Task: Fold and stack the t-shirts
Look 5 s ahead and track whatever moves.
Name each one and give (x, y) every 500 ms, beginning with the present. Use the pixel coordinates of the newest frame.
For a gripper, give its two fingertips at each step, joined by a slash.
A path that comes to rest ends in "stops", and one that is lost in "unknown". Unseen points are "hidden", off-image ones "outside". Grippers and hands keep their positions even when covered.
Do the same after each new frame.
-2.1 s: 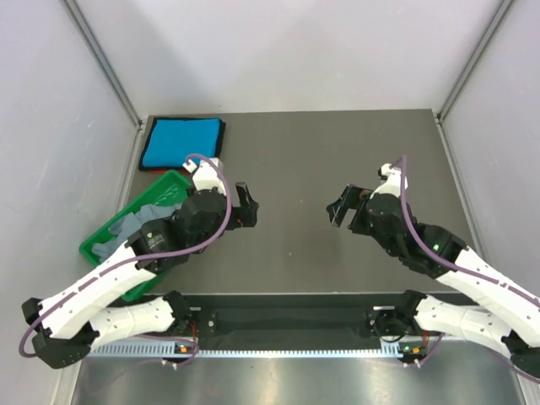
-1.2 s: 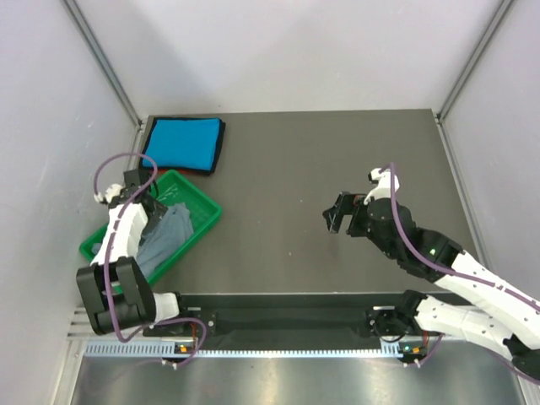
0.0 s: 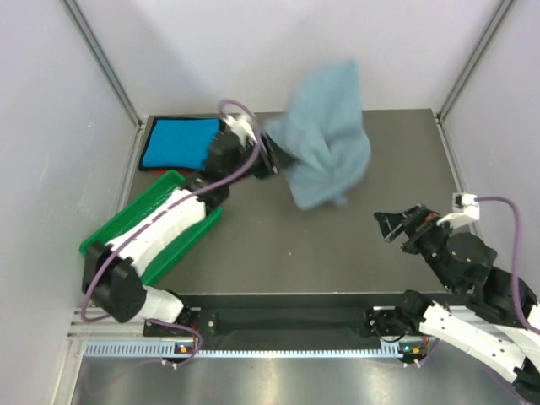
grey-blue t-shirt: (325, 139) (337, 191) (337, 191) (337, 191) (337, 191) (339, 192) (346, 165) (361, 97) (355, 171) (334, 185) (337, 204)
robot's left gripper: (290, 162)/(299, 159) (273, 218)/(292, 216) (284, 208)/(296, 206) (296, 200)/(296, 200) (280, 194)/(295, 193) (269, 176)/(284, 173) (294, 166)/(294, 166) (276, 70)/(276, 70) (283, 91)/(283, 91) (301, 99)/(302, 99) (289, 199)/(298, 200)
robot's right gripper: (377, 212)/(401, 220) (369, 210)/(402, 220) (371, 183)/(392, 195) (363, 185)/(378, 196) (371, 187)/(371, 187) (384, 163)/(384, 163) (390, 163)/(390, 163) (471, 91)/(471, 91) (481, 126)/(481, 126) (439, 144)/(439, 144) (436, 160)/(436, 160)

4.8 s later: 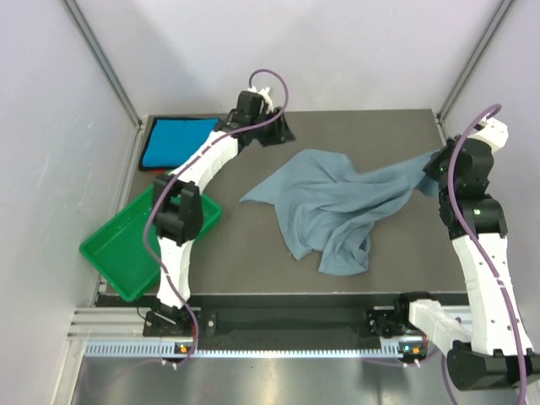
grey-blue t-shirt: (337, 203) (337, 205) (337, 206) (340, 203) (347, 162) (350, 180) (349, 198) (348, 203) (346, 200) (342, 187) (342, 187)
robot's left gripper: (286, 141)/(296, 138) (304, 253)/(313, 258) (312, 269)/(323, 275) (320, 264)/(320, 264) (289, 75)/(289, 75) (262, 203)/(262, 203) (247, 242)/(247, 242) (236, 237)/(236, 237) (237, 231)/(237, 231) (229, 221)/(229, 221) (239, 227)/(239, 227)
robot's right gripper: (438, 155)/(438, 155) (433, 161)/(433, 161) (429, 168)/(429, 168) (425, 174)/(425, 174) (473, 95)/(473, 95) (424, 190)/(424, 190) (406, 229)/(418, 242) (407, 213)/(416, 224) (391, 206)/(398, 216) (372, 170)/(379, 179) (408, 176)/(416, 186)

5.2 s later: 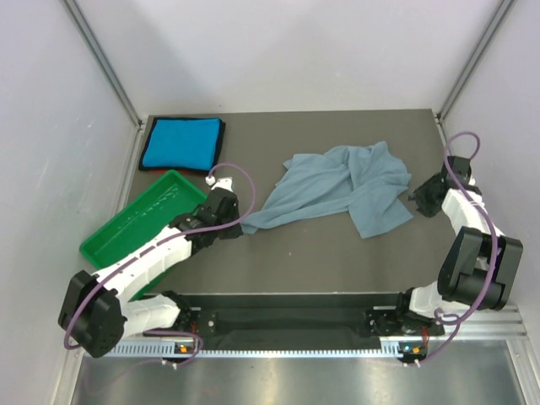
grey-blue t-shirt: (342, 187) (342, 187) (342, 187) (342, 187) (342, 187) (342, 187) (348, 182) (363, 170) (337, 240) (326, 240) (329, 145)
robot's left gripper: (240, 229)/(240, 229) (241, 229)/(241, 229) (242, 230)/(242, 230) (242, 230)/(242, 230) (243, 230)/(243, 230) (244, 231)/(244, 231) (248, 203)/(248, 203) (232, 145)/(232, 145) (170, 157)/(170, 157) (229, 121)/(229, 121) (224, 73)/(224, 73)
robot's right gripper: (412, 200)/(418, 208) (412, 215)/(419, 224) (413, 211)/(418, 217) (412, 210)/(418, 216) (410, 213)/(416, 219) (411, 215)/(412, 216) (420, 195)/(420, 195) (523, 98)/(523, 98) outside (514, 80)/(514, 80) (489, 32)/(489, 32)

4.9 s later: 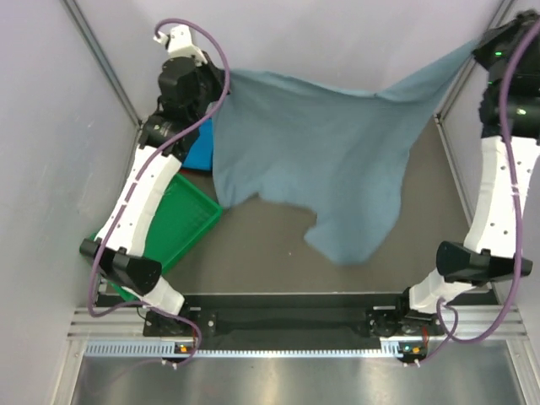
grey-blue t-shirt: (325, 148) (354, 125) (354, 228) (320, 228) (325, 192) (326, 190) (332, 174) (350, 144) (373, 200) (358, 209) (357, 209)
robot's left gripper: (224, 73)/(224, 73) (176, 92)/(176, 92) (185, 99)/(185, 99) (245, 127)/(245, 127) (239, 123)/(239, 123) (237, 120)/(237, 120) (231, 90)/(231, 90) (219, 80)/(219, 80) (266, 200)/(266, 200) (275, 213)/(275, 213) (257, 183)/(267, 187)
robot's right gripper: (489, 32)/(489, 32) outside outside (429, 94)/(429, 94) (401, 87)/(401, 87) (410, 110)/(410, 110) (469, 43)/(469, 43) outside (504, 139)/(504, 139) (483, 148)/(483, 148) (462, 148)/(462, 148)

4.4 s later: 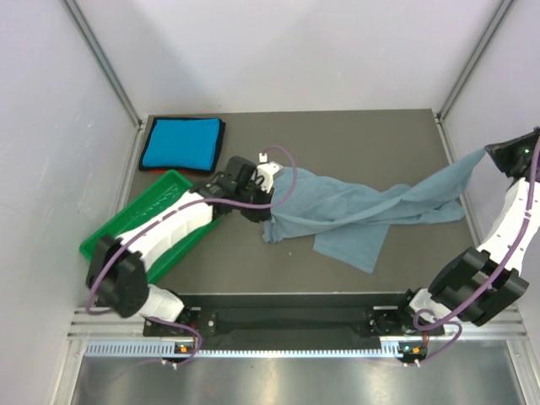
grey-blue t-shirt: (359, 209) (357, 209) (355, 209) (354, 209) (354, 209) (354, 209) (354, 209) (354, 209) (355, 204) (358, 170) (347, 164)
robot's left gripper: (270, 218)/(271, 218) (261, 186)/(270, 190) (272, 191)/(280, 196) (278, 193)/(284, 197) (279, 196)/(284, 201) (280, 199)/(284, 202) (283, 203)/(285, 205) (283, 203)/(283, 203) (285, 198)/(285, 198) (259, 111)/(259, 111) (172, 92)/(172, 92)
robot's right gripper: (488, 148)/(488, 148) (462, 149)/(462, 149) (459, 147)/(459, 147) (458, 147)/(458, 147) (458, 147)/(458, 147) (458, 147)/(458, 147) (458, 147)/(458, 147) (458, 149)/(458, 149) (455, 149)/(455, 149) (452, 109)/(452, 109) outside

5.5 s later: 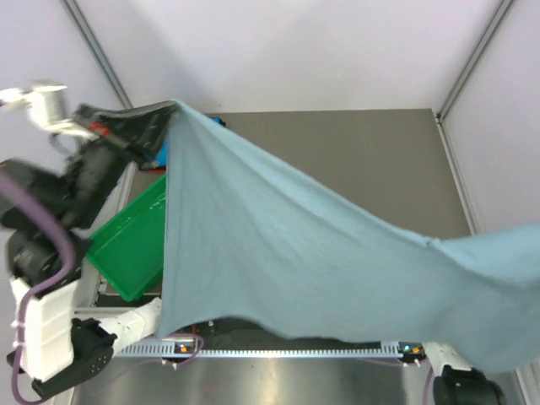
grey-blue t-shirt: (329, 257) (342, 228) (335, 213) (329, 198) (340, 173) (370, 144) (389, 150) (344, 196) (358, 201) (365, 198) (367, 196)
robot's left gripper: (180, 99)/(180, 99) (251, 120)/(251, 120) (239, 127)/(239, 127) (238, 127)/(238, 127) (228, 63)/(228, 63) (254, 44)/(254, 44) (213, 64)/(213, 64) (165, 86)/(165, 86) (244, 98)/(244, 98) (221, 120)/(221, 120) (255, 116)/(255, 116)
robot's right gripper: outside (450, 87)/(450, 87) (404, 89)/(404, 89) (412, 104)/(412, 104) (492, 22)/(492, 22) outside outside outside outside outside outside

